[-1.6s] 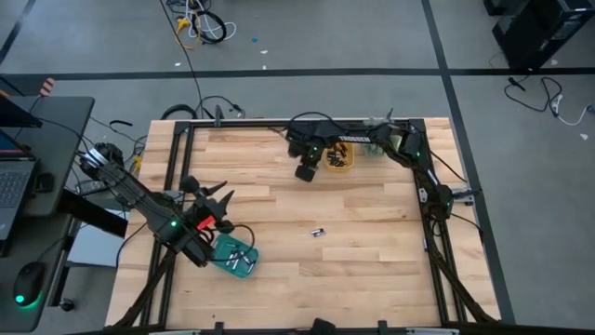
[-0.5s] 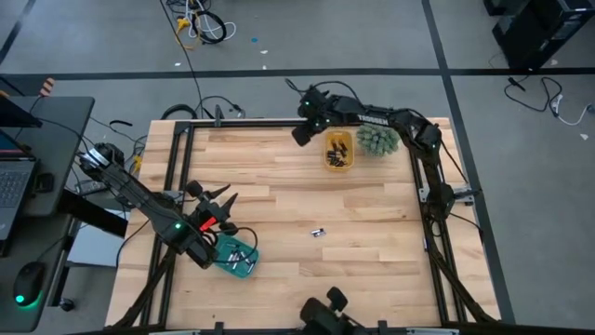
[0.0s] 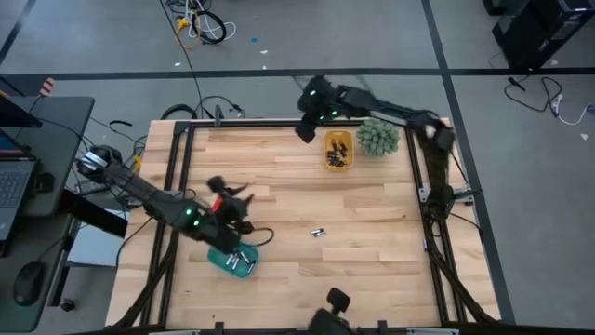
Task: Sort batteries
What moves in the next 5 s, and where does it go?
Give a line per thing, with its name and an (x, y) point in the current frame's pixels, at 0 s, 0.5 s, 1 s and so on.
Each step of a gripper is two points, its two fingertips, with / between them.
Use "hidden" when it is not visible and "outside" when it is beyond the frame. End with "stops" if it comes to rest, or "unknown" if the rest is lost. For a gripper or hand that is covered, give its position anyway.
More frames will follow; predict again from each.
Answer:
robot's left gripper: (248, 184)/(253, 192) (297, 149)/(298, 156) (309, 138)/(311, 140) (302, 129)/(304, 130) (309, 126)/(311, 127) (304, 132)/(306, 132) (305, 130)/(308, 130) (295, 130)/(298, 130) (301, 131)/(303, 130) (310, 115)/(312, 115) (320, 118)/(321, 118)
robot's right gripper: (301, 124)/(301, 124) (331, 115)/(331, 115) (339, 141)/(339, 141) (338, 146)/(338, 146) (335, 156)/(335, 156) stops

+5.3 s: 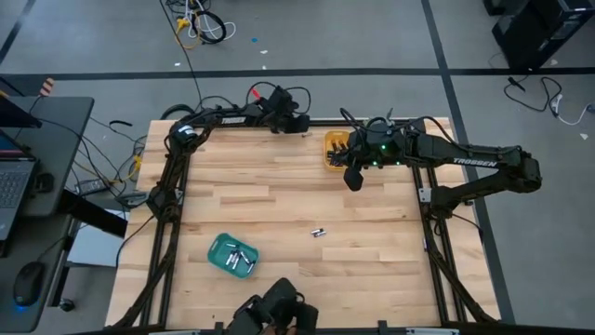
robot's left gripper: (305, 131)/(307, 131) (300, 128)/(302, 128) (302, 130)/(303, 130) (302, 131)/(302, 131) (311, 125)/(311, 125) (288, 91)/(288, 91) (246, 90)/(246, 90) (233, 115)/(233, 115) (195, 104)/(195, 104) (172, 110)/(172, 110) (173, 113)/(173, 113)
robot's right gripper: (332, 160)/(332, 160) (332, 159)/(332, 159) (330, 158)/(330, 158) (330, 158)/(330, 158) (330, 158)/(330, 158) (322, 145)/(322, 145) (297, 131)/(297, 131) (299, 132)/(300, 132) (305, 129)/(305, 129) (303, 130)/(303, 130) (302, 139)/(302, 139)

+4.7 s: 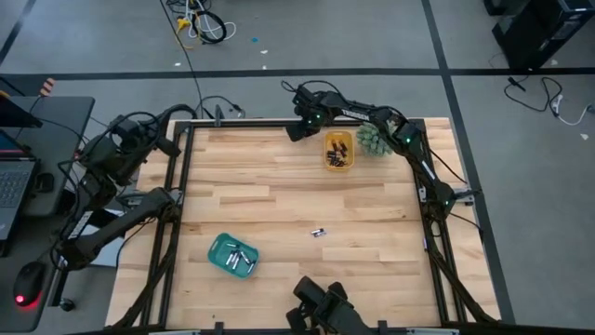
silver battery: hidden hidden (307, 134) (307, 133) (307, 141) (308, 149) hidden hidden hidden hidden hidden
robot's left gripper: (171, 110)/(171, 110) (174, 114)/(174, 114) (175, 116)/(175, 116) (176, 118)/(176, 118) (176, 119)/(176, 119) (182, 123)/(182, 123) (184, 125)/(184, 125) (186, 126)/(186, 126) (196, 127)/(196, 127) (217, 141)/(217, 141) (221, 144)/(221, 144)
robot's right gripper: (302, 137)/(302, 137) (297, 142)/(297, 142) (305, 127)/(305, 127) (307, 129)/(307, 129) (303, 137)/(303, 137) (304, 142)/(304, 142) (313, 160)/(312, 156) (319, 166)/(317, 160) (317, 164)/(316, 163) (308, 166)/(307, 166) (293, 164)/(293, 164)

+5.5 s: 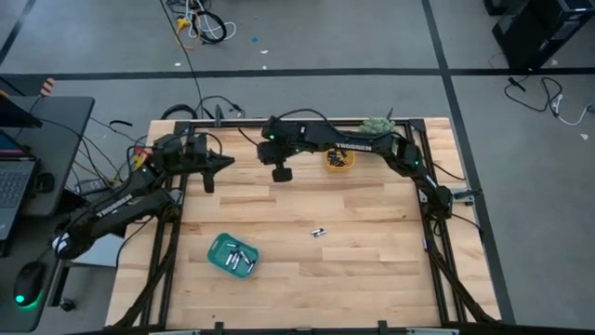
silver battery: hidden (245, 152) (243, 152) (244, 152) (245, 151) (243, 170) (238, 204) (233, 238) (231, 250) stops
robot's left gripper: (234, 160)/(235, 161) (241, 150)/(244, 160) (243, 147)/(246, 158) (246, 148)/(247, 155) (245, 147)/(245, 147) (246, 173)/(246, 174) (241, 210)/(241, 210) (231, 249)/(231, 250) stops
robot's right gripper: (264, 159)/(264, 159) (249, 153)/(249, 153) (247, 154)/(247, 154) (246, 154)/(246, 154) (247, 155)/(247, 151) (283, 169)/(282, 164) (297, 201)/(297, 197) (317, 232)/(317, 227) (320, 240)/(320, 235) stops

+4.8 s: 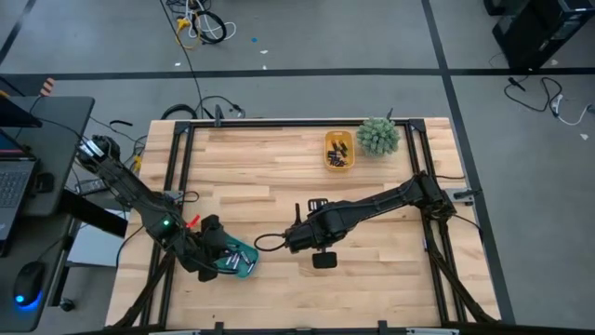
silver and black battery: hidden hidden hidden hidden hidden (317, 231) (317, 231) (317, 231) (317, 231) hidden (304, 224)
silver and black battery: hidden hidden hidden hidden hidden (319, 234) (319, 234) hidden hidden hidden (335, 248)
robot's left gripper: (231, 251)/(231, 254) (230, 251)/(230, 253) (230, 250)/(230, 254) (231, 249)/(231, 257) (246, 240)/(245, 249) (249, 218)/(250, 227) (257, 210)/(257, 218) (263, 202)/(263, 210) (264, 204)/(264, 212) (264, 204)/(264, 212) (264, 209)/(263, 217)
robot's right gripper: (318, 239)/(317, 234) (318, 239)/(317, 234) (317, 237)/(316, 232) (312, 219)/(311, 214) (313, 226)/(312, 221) (322, 224)/(322, 219) (314, 228)/(314, 220) (317, 231)/(317, 224) (318, 235)/(318, 228) (318, 230)/(318, 229) (306, 225)/(306, 225)

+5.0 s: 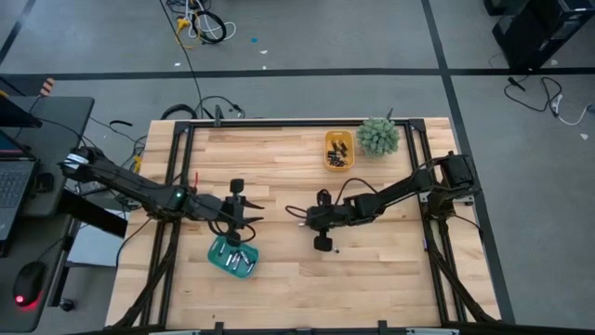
silver and black battery: (304, 224) (303, 224) (303, 224) (303, 224) (299, 223) (287, 219) (279, 217) (278, 217) (277, 216) stops
robot's left gripper: (264, 209)/(263, 217) (264, 209)/(264, 217) (265, 209)/(265, 217) (265, 209)/(265, 217) (265, 211)/(265, 219) (271, 216)/(270, 224) (273, 213)/(273, 221) (275, 209)/(275, 217) (276, 213)/(276, 218) (276, 213)/(276, 214) (276, 211)/(276, 211)
robot's right gripper: (306, 225)/(306, 225) (301, 216)/(301, 216) (305, 227)/(306, 218) (304, 228)/(304, 221) (299, 226)/(299, 225) (286, 220)/(286, 219) (278, 220)/(278, 219) (277, 219)/(277, 218) (277, 218)/(277, 218) (277, 216)/(277, 215) (277, 215)/(277, 212)

